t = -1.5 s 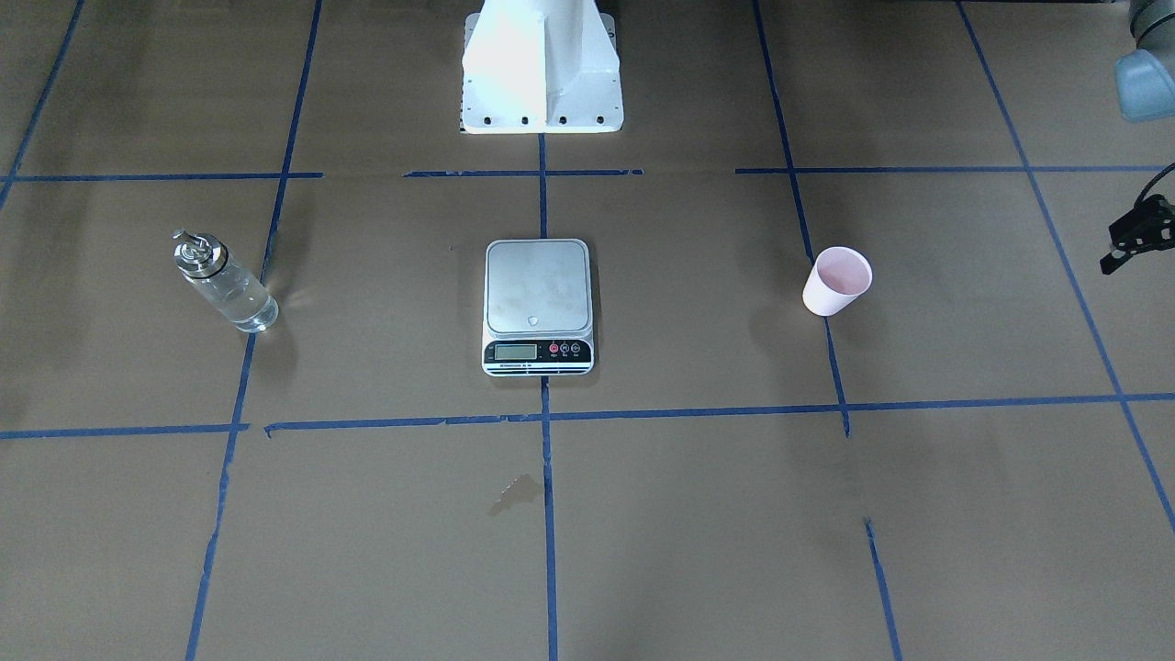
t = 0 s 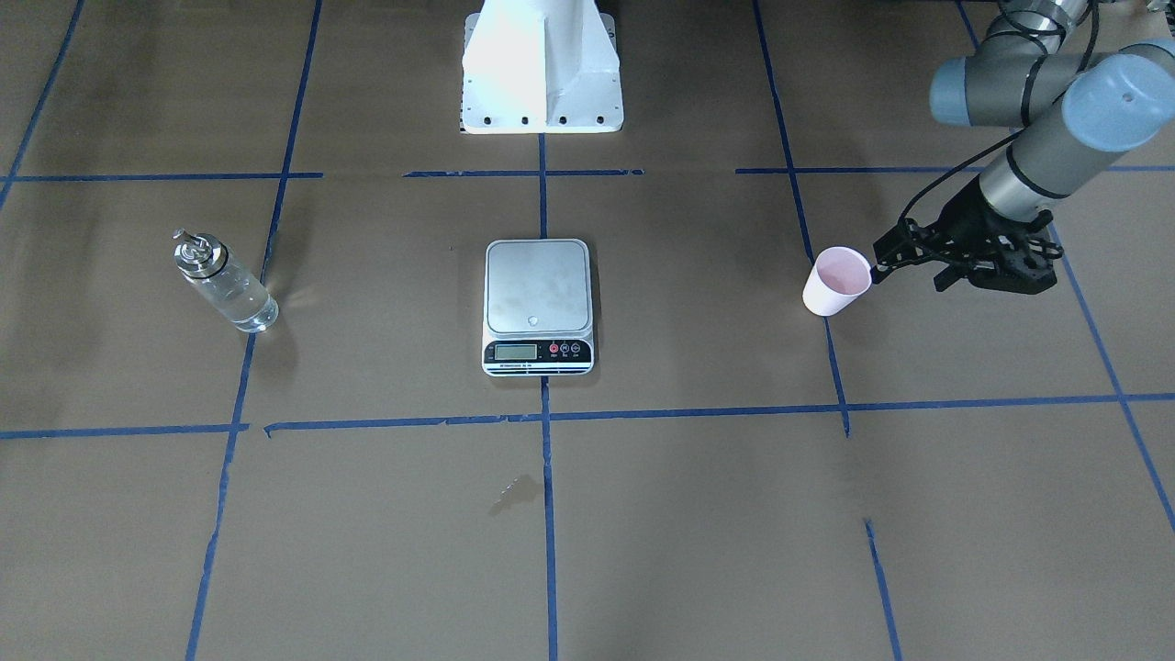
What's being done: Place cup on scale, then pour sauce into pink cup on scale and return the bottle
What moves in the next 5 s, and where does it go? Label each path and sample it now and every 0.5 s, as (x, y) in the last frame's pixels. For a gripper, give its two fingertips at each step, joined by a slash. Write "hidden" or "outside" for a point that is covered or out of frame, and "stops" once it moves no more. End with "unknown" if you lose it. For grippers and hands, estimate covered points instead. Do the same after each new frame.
pink cup: (837, 281) (837, 281) (837, 281) (811, 278) (704, 266) (601, 255) (562, 259) (527, 263) (528, 268) stops
robot's left gripper: (934, 287)/(875, 279) (908, 284)/(850, 278) (885, 279)/(835, 273) (855, 276)/(848, 275) (783, 277)/(780, 277) (627, 246)/(625, 246) (576, 246)/(573, 246) (555, 255)/(553, 255) (559, 263)/(556, 263) (555, 263)/(552, 263) (572, 250)/(525, 249)
robot's right gripper: outside outside outside outside outside outside outside outside outside (16, 274)/outside (70, 252)/outside

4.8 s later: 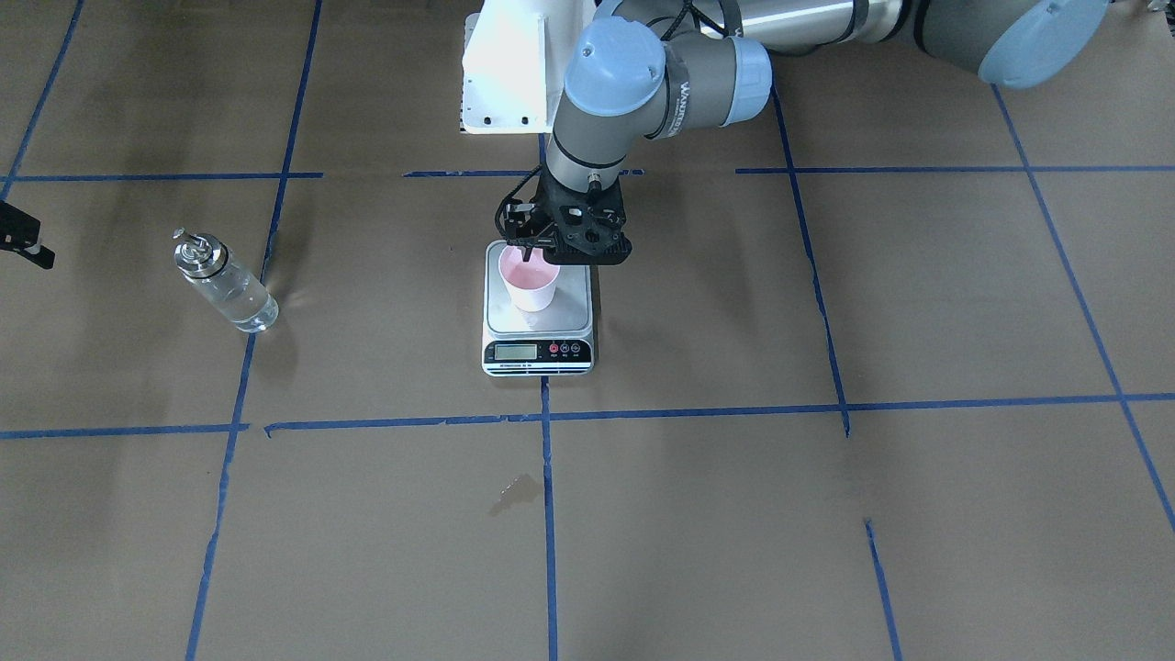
robot's left gripper: (571, 255)/(526, 255) (579, 253)/(532, 250) (603, 268)/(556, 264) (706, 302)/(657, 293) (802, 330)/(749, 318) (825, 336)/(770, 323) (828, 336)/(773, 324) (827, 333)/(771, 320) stops
robot's right gripper: (49, 263)/outside (130, 229)/(55, 243) (200, 192)/(128, 204) (270, 205)/(205, 207) (279, 228)/(211, 227) (271, 264)/(203, 265) (259, 270)/(189, 271) (259, 273)/(188, 273) (262, 275)/(192, 278) (270, 278)/(201, 283) (276, 284)/(207, 290)

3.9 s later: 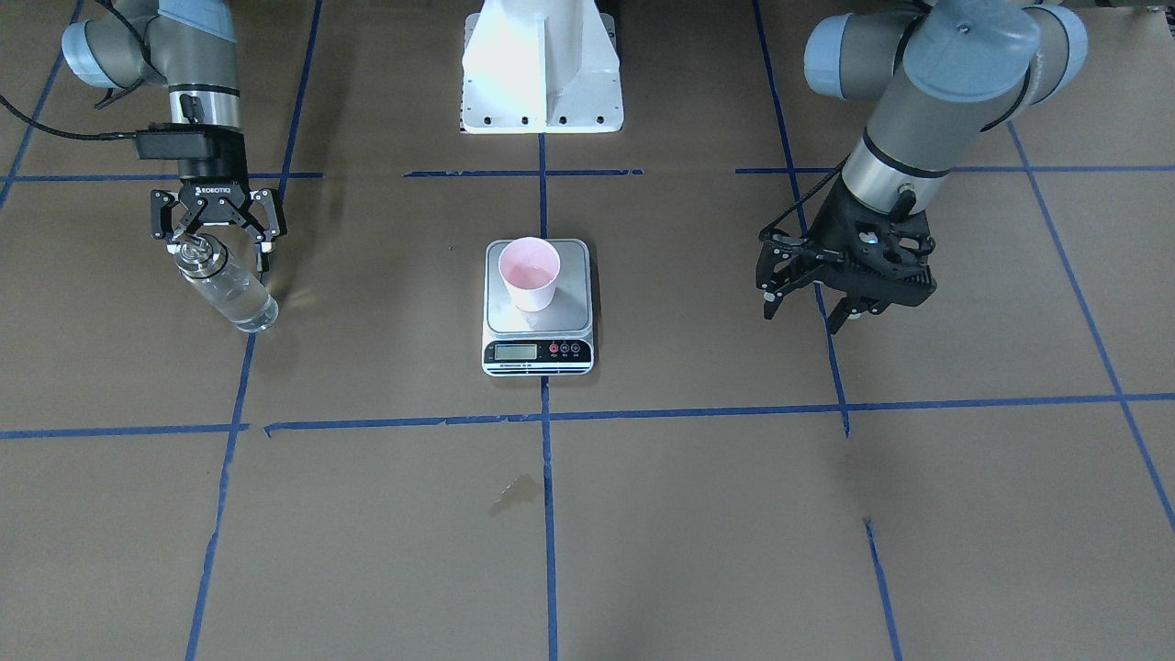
clear glass sauce bottle: (228, 283) (228, 283) (228, 283) (228, 283) (228, 283) (228, 283) (236, 280) (249, 277) (305, 275) (361, 273) (390, 274)
robot's left gripper: (827, 328)/(769, 314) (829, 328)/(770, 314) (829, 328)/(770, 314) (829, 327)/(769, 313) (829, 326)/(769, 312) (831, 325)/(771, 311) (833, 323)/(773, 310) (832, 320)/(771, 305) (835, 318)/(775, 304) (874, 315)/(812, 299) (941, 323)/(878, 304)
robot's right gripper: (261, 273)/(191, 275) (265, 277)/(196, 281) (275, 283)/(206, 289) (280, 285)/(211, 293) (266, 294)/(194, 301) (269, 301)/(197, 308) (267, 312)/(216, 317) (281, 303)/(226, 310) (320, 300)/(266, 308) (377, 298)/(324, 303) (419, 300)/(372, 299)

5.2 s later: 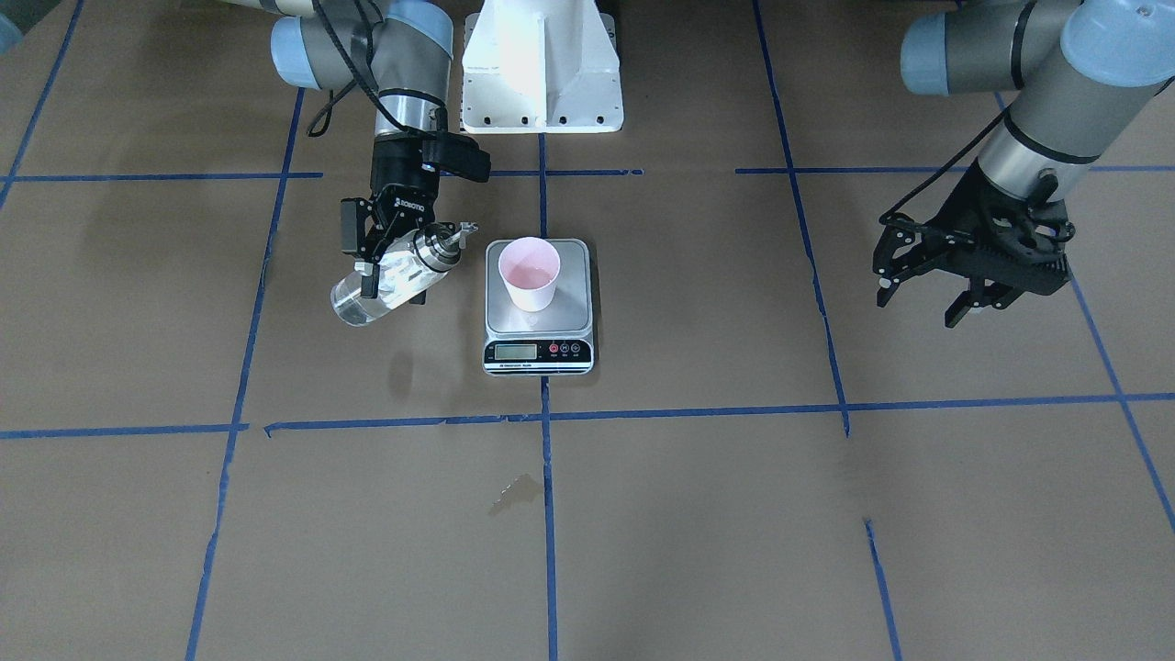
clear glass sauce bottle: (397, 275) (403, 280) (409, 284) (415, 288) (410, 282) (405, 275) (388, 267) (389, 260) (390, 253) (393, 247) (380, 247)
robot's right gripper: (416, 303)/(374, 299) (427, 315)/(395, 310) (423, 320)/(400, 312) (420, 315)/(405, 306) (415, 311)/(409, 301) (400, 306)/(402, 293) (384, 297)/(393, 284) (380, 293)/(389, 280) (378, 289)/(364, 274) (420, 274)/(381, 264) (404, 273)/(356, 268)

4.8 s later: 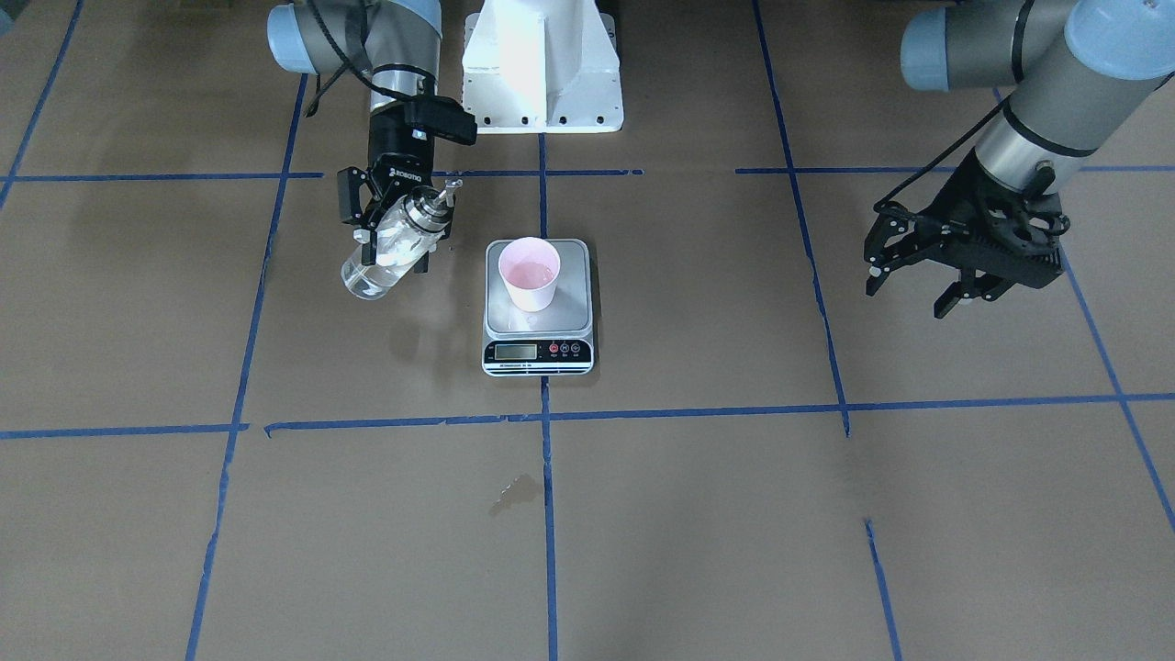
clear glass sauce bottle: (397, 244) (351, 251) (305, 259) (259, 266) (256, 274) (255, 281) (255, 283) (253, 287) stops
robot's right gripper: (418, 272)/(373, 266) (369, 276)/(317, 274) (299, 290)/(246, 289) (286, 296)/(236, 295) (284, 305)/(234, 304) (283, 312)/(233, 310) (284, 313)/(234, 311) (286, 319)/(221, 320) (290, 312)/(223, 315) (294, 294)/(227, 298) (293, 259)/(226, 266)

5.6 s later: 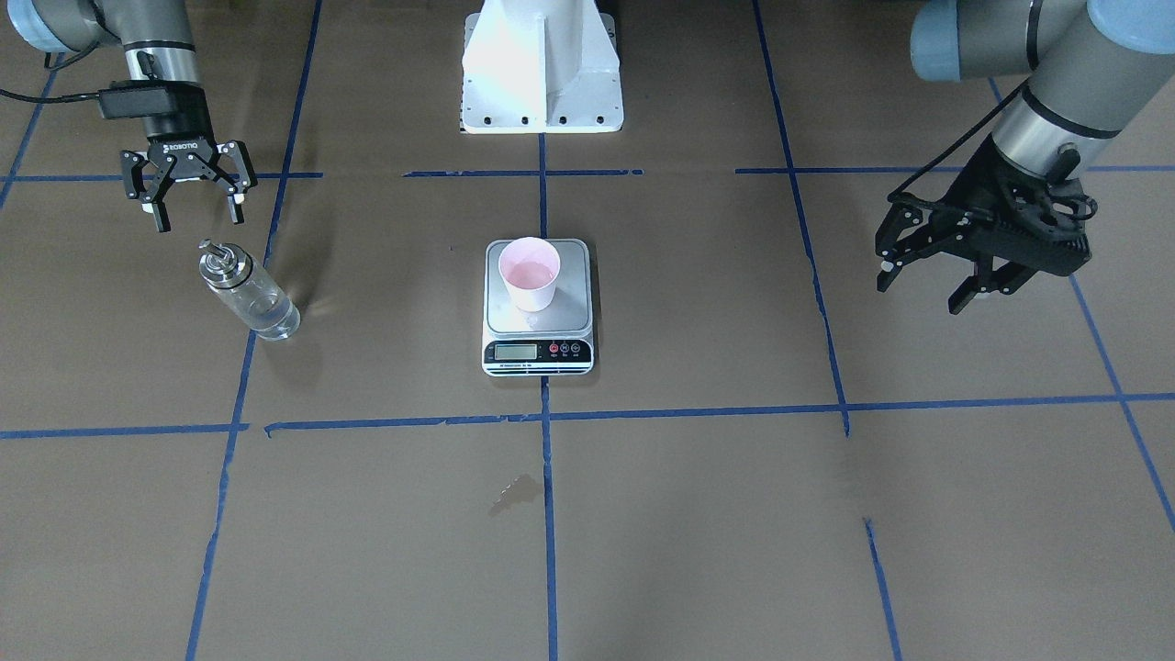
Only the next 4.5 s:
robot's left gripper: (948, 308)/(882, 287) (997, 333)/(930, 310) (1088, 343)/(1020, 318) outside/(1134, 322) outside outside outside outside outside outside
robot's right gripper: (237, 226)/(169, 234) (176, 243)/(102, 249) (83, 269)/outside outside outside outside outside outside outside outside

